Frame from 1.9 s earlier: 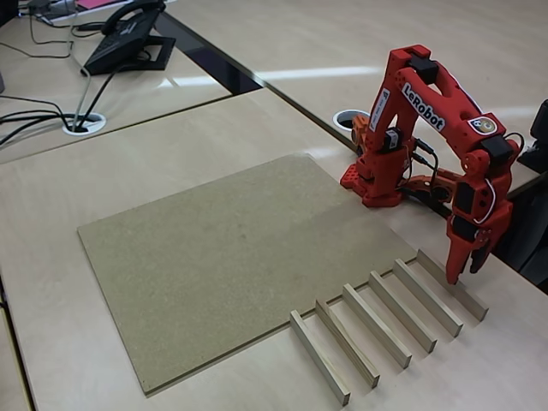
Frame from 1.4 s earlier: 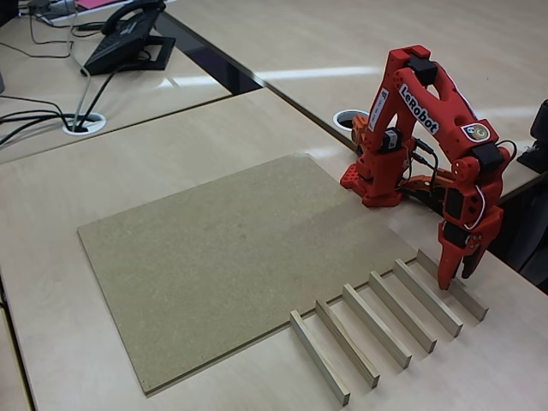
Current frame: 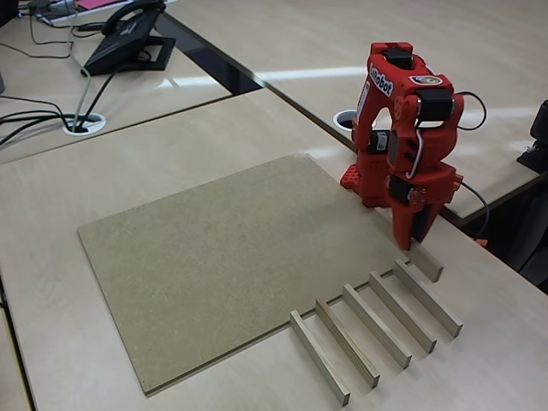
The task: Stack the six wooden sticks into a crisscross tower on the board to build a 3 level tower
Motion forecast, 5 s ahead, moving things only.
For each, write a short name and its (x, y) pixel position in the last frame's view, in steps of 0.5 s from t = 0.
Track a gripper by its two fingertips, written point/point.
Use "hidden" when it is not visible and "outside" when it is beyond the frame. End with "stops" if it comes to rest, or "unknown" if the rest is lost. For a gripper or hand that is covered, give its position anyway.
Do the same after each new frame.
wooden stick: (407, 245) (314, 243) (260, 244) (244, 244) (228, 244) (218, 245) stops
gripper: (418, 249)/(417, 250) (322, 247)/(322, 247) (267, 245)/(266, 246) (234, 242)/(233, 242) (221, 242)/(220, 242) (224, 246)/(220, 248) (225, 245)/(208, 251) (235, 244)/(207, 254) (243, 228)/(212, 237) (358, 239)/(331, 246) (409, 256)/(391, 266)

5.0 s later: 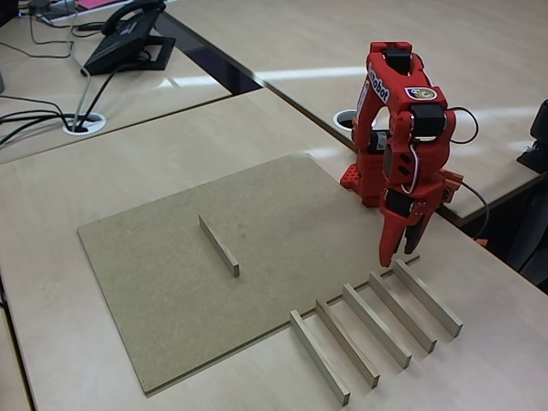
wooden stick: (428, 297) (428, 297) (428, 297) (428, 297) (432, 292) (425, 274) (359, 247) (301, 224) (278, 222) (271, 224) (268, 225)
gripper: (409, 256)/(391, 266) (437, 271)/(416, 280) (441, 282)/(421, 291) (439, 292)/(421, 300) (436, 297)/(435, 297) (432, 279)/(431, 280) (363, 253)/(362, 253) (301, 224)/(300, 224) (281, 221)/(280, 222) (271, 225)/(270, 225) (270, 226)/(265, 228)

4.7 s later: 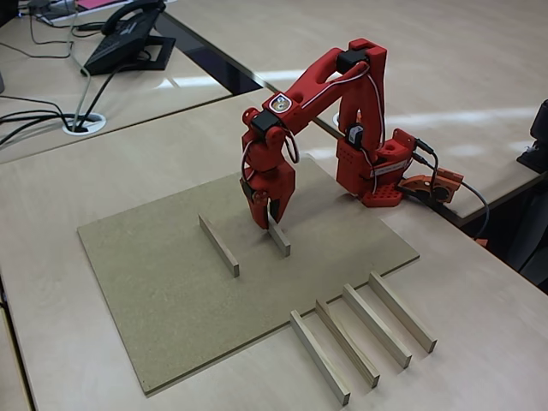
wooden stick: (402, 311) (402, 311) (402, 311) (402, 311) (402, 311) (402, 311) (402, 311) (402, 311) (402, 311) (413, 308) (429, 304)
gripper: (271, 225)/(270, 226) (272, 226)/(264, 229) (275, 226)/(258, 231) (286, 223)/(258, 233) (280, 219)/(252, 228) (332, 231)/(305, 239) (387, 271)/(362, 277) (410, 292)/(387, 299) (417, 311)/(396, 319) (417, 316)/(416, 316) (436, 309)/(435, 309)

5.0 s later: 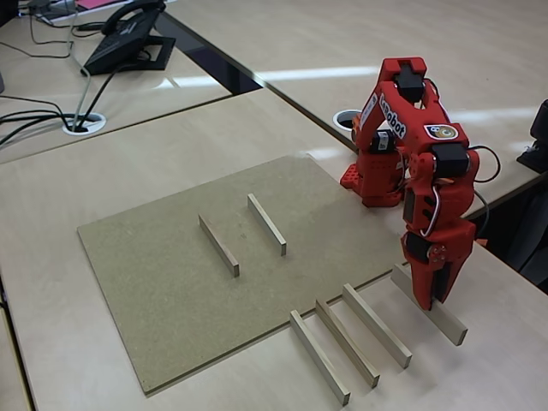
wooden stick: (429, 304) (334, 257) (284, 218) (247, 200) (236, 201) (227, 202) (230, 202) (231, 206) stops
gripper: (436, 309)/(435, 309) (340, 263)/(339, 263) (281, 223)/(280, 222) (243, 204)/(242, 203) (227, 210)/(227, 209) (225, 206)/(225, 206) (224, 205)/(223, 205) (228, 214)/(226, 212) (228, 215)/(225, 212) (231, 219)/(224, 214) (228, 218)/(220, 211)

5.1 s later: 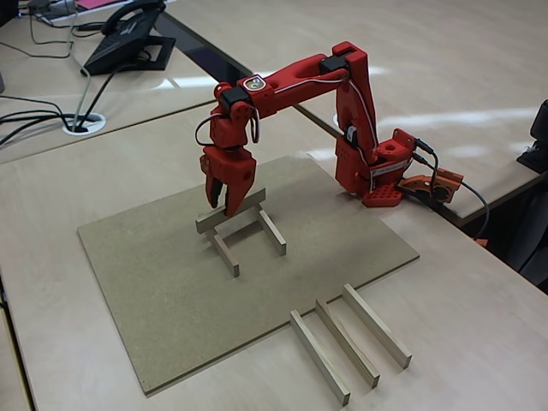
wooden stick: (377, 325) (377, 325) (377, 325) (377, 325) (377, 325) (377, 325) (377, 325) (377, 325) (377, 325) (369, 307) (362, 288)
gripper: (226, 217)/(216, 210) (216, 212)/(205, 204) (255, 240)/(252, 239) (319, 279)/(318, 279) (383, 289)/(379, 290) (394, 301)/(379, 307) (394, 316)/(378, 322) (392, 321)/(376, 326) (389, 329)/(376, 333) (382, 330)/(381, 330) (381, 302)/(379, 302)

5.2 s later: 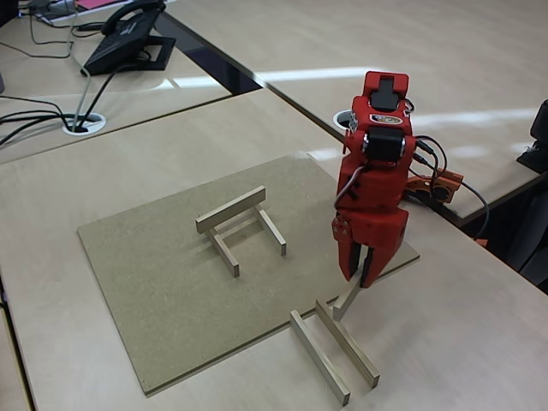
wooden stick: (359, 281) (294, 250) (267, 234) (256, 233) (252, 239) (253, 243) stops
gripper: (361, 287)/(360, 287) (282, 254)/(281, 253) (267, 241)/(267, 241) (253, 239)/(253, 238) (248, 248)/(247, 247) (255, 254)/(251, 250) (254, 256)/(244, 247) (249, 260)/(235, 248) (243, 261)/(227, 249) (242, 256)/(224, 247) (291, 278)/(276, 277)

